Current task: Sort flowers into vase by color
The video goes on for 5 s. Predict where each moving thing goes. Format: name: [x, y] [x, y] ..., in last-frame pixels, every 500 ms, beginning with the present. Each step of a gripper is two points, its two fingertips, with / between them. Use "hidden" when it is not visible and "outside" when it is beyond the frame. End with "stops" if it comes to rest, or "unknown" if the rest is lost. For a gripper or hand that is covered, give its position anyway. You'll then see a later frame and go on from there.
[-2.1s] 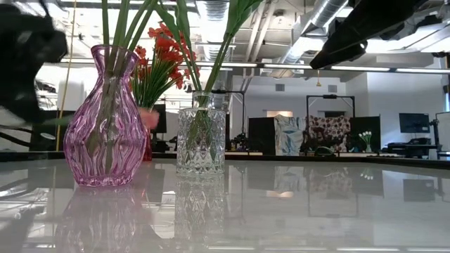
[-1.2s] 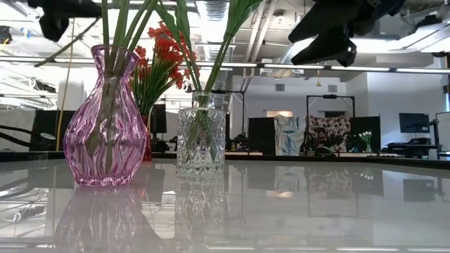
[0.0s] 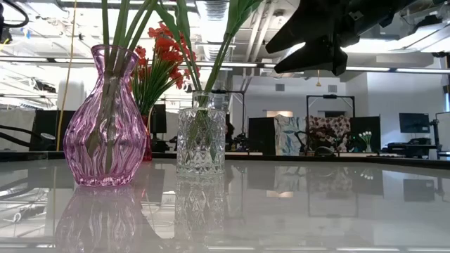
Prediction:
pink ribbed glass vase: [105, 121] [105, 121] [105, 121] [105, 121] [114, 120] [137, 121] [160, 121] [174, 121] stops
pink flower with green stem: hidden hidden [96, 6] [94, 12] [100, 13] [119, 9] [138, 6] [149, 6] [149, 12] [154, 15] [161, 16]
robot's right gripper: [267, 51]/[276, 71] [263, 56]/[273, 74] [264, 54]/[273, 73] [264, 53]/[273, 72] [264, 52]/[273, 72] [264, 52]/[273, 72] [278, 38]/[282, 66] [245, 79]/[243, 98] [199, 97]/[206, 104] [194, 93]/[203, 103] [193, 88]/[200, 100]

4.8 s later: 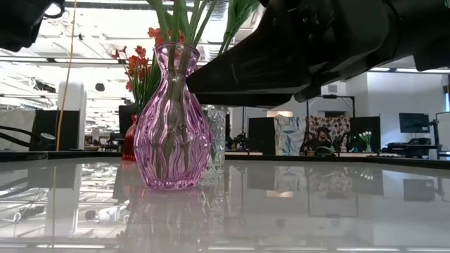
pink ribbed glass vase: [174, 121] [174, 121] [174, 121] [173, 121] [180, 122] [188, 123] [195, 123] [196, 123] [197, 124] stops
pink flower with green stem: [160, 15] [162, 18] [164, 21] [168, 28] [174, 33] [181, 37] [187, 41] [187, 42] [188, 44] stops
robot's left gripper: outside outside outside outside outside outside [162, 11]/[162, 11] [163, 27]/[146, 17] [147, 51]/[123, 38] [144, 49]/[125, 39] [141, 74]/[131, 70]
robot's right gripper: [192, 89]/[200, 101] [193, 89]/[200, 101] [189, 88]/[198, 100] [187, 87]/[197, 99] [186, 89]/[196, 100] [186, 89]/[196, 100] [186, 89]/[196, 100] [186, 89]/[196, 100] [193, 92]/[201, 100] [232, 79]/[228, 94] [305, 79]/[296, 90]

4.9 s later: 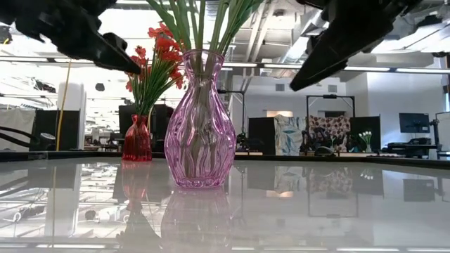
robot's left gripper: [140, 68]/[128, 63] [150, 72]/[146, 68] [150, 53]/[147, 46] [134, 49]/[132, 43] [131, 58]/[130, 54] [131, 71]/[131, 70] [132, 69]/[132, 69] [130, 79]/[130, 79] [130, 78]/[130, 78] [128, 90]/[128, 90] [123, 101]/[123, 101]
robot's right gripper: [297, 78]/[287, 92] [322, 79]/[315, 88] [325, 54]/[319, 66] [326, 72]/[326, 72] [332, 88]/[332, 88] [334, 100]/[334, 100] [334, 98]/[334, 99] [336, 104]/[336, 104] [339, 105]/[339, 105] stops

